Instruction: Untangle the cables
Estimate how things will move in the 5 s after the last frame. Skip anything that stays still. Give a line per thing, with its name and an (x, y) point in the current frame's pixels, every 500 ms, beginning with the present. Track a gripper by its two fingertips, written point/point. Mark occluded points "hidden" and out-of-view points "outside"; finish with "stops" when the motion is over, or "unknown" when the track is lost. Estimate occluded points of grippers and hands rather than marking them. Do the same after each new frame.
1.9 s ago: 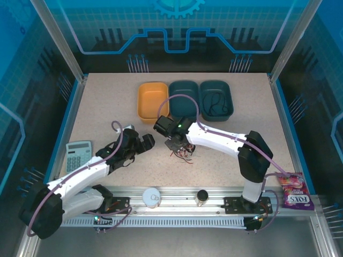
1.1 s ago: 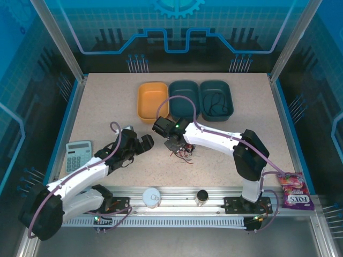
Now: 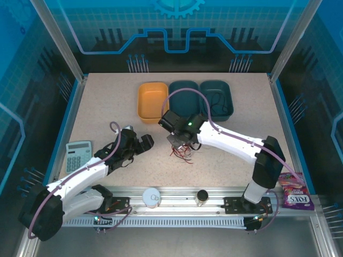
black cable: (191, 149) (191, 149) (191, 149) (191, 149) (191, 149) (185, 145) (180, 138) (180, 130) (182, 125) (188, 123) (190, 120)
red cable: (181, 149) (181, 149) (181, 149) (181, 149) (181, 149) (179, 148) (176, 147) (174, 148) (174, 148) (175, 149) (176, 151)
robot's left gripper: (134, 147)/(150, 140) (141, 144)/(156, 138) (146, 143)/(160, 138) stops
robot's right gripper: (179, 138)/(180, 138) (180, 131)/(180, 130) (189, 133)/(194, 132) (198, 144)/(209, 140) (192, 146)/(201, 142) (188, 139)/(188, 139) (186, 132)/(186, 131) (183, 126)/(184, 126) (182, 121)/(183, 121) (188, 115)/(189, 115) (193, 110)/(194, 110)

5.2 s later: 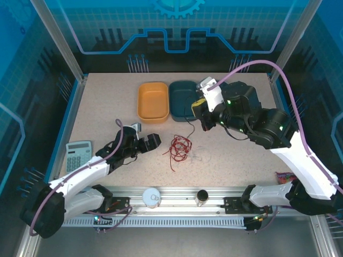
black cable: (190, 117) (199, 100) (214, 97) (221, 92) (223, 90) (220, 95) (219, 100) (217, 102) stops
robot's left gripper: (144, 144)/(159, 139) (138, 143)/(153, 139) (135, 144)/(151, 140) (134, 145)/(150, 141) stops
robot's right gripper: (194, 106)/(195, 106) (208, 89)/(209, 88) (221, 73)/(221, 73) (227, 65)/(228, 65) (229, 58)/(229, 58) (221, 64)/(222, 64) (220, 82)/(221, 82) (213, 96)/(213, 96) (215, 98)/(215, 98) (216, 97)/(223, 96) (220, 90)/(229, 90)

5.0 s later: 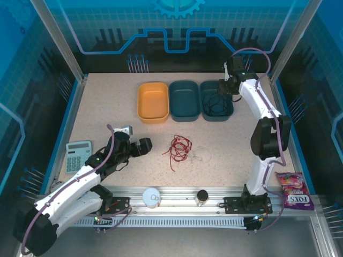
robot's right gripper: (220, 90)/(229, 90) (211, 101)/(218, 101) (202, 108)/(208, 107) (209, 105)/(210, 105) (206, 88)/(206, 88) (217, 102)/(217, 102) (220, 107)/(220, 107) (221, 102)/(228, 103) (223, 96)/(229, 97) (202, 100)/(209, 99) (200, 103)/(205, 102)

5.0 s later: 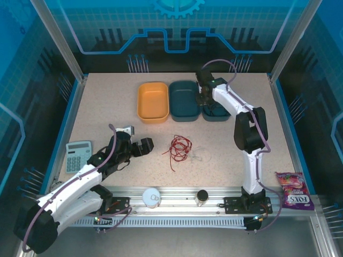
robot's left gripper: (134, 145)/(150, 142) (134, 146)/(150, 142) (134, 146)/(151, 142) (134, 146)/(151, 142) (135, 147)/(151, 143) (135, 146)/(151, 143) (135, 146)/(151, 142) (137, 146)/(153, 142) (147, 147)/(161, 141) stops
robot's right gripper: (200, 103)/(205, 102) (204, 97)/(205, 97) (219, 93)/(220, 93) (220, 104)/(220, 104) (215, 106)/(216, 106) (214, 104)/(218, 104) (217, 95)/(226, 95) (204, 115)/(213, 114) (191, 144)/(197, 143) (180, 147)/(186, 145) (182, 143)/(182, 143)

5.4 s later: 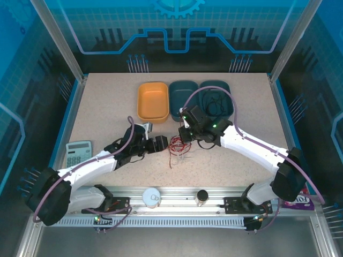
red cable: (180, 139) (181, 138) (184, 134) (185, 115) (180, 102) stops
robot's left gripper: (155, 144)/(167, 142) (162, 147)/(167, 145) (164, 144)/(167, 144) (162, 138)/(166, 138) (154, 139)/(164, 137) (144, 143)/(160, 140) (142, 144)/(158, 141) (141, 144)/(158, 141) (141, 144)/(158, 141) (134, 146)/(150, 140) (131, 147)/(147, 140)
robot's right gripper: (182, 133)/(183, 133) (182, 129)/(182, 129) (189, 122)/(189, 122) (191, 99)/(192, 99) (185, 77)/(186, 77) (185, 72)/(186, 72) (184, 90)/(186, 90) (190, 97)/(195, 96) (186, 114)/(192, 112) (177, 142)/(182, 139) (175, 148)/(180, 144)

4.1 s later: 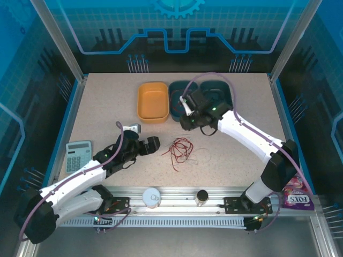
red cable: (176, 152) (176, 152) (176, 152) (176, 152) (175, 150) (175, 147) (176, 142) (175, 140) (175, 138) (176, 125) (178, 105)
thin white cable: (192, 153) (192, 153) (192, 153) (192, 153) (192, 153) (192, 153) (191, 153) (190, 152) (188, 150) stops
robot's left gripper: (140, 144)/(157, 141) (132, 146)/(149, 140) (131, 147)/(147, 140) (131, 148)/(147, 141) (136, 148)/(152, 142) (153, 145)/(163, 143) (168, 143)/(177, 142) (172, 138)/(172, 138) (170, 138)/(171, 138) (167, 137)/(170, 136) (164, 139)/(167, 139)
robot's right gripper: (184, 123)/(189, 121) (176, 143)/(181, 140) (175, 149)/(179, 145) (175, 150)/(179, 147) (177, 148)/(178, 148) (183, 139)/(183, 139) (182, 133)/(183, 133) (182, 134)/(183, 133) (181, 141)/(186, 139) (185, 128)/(186, 127) (190, 107)/(191, 107)

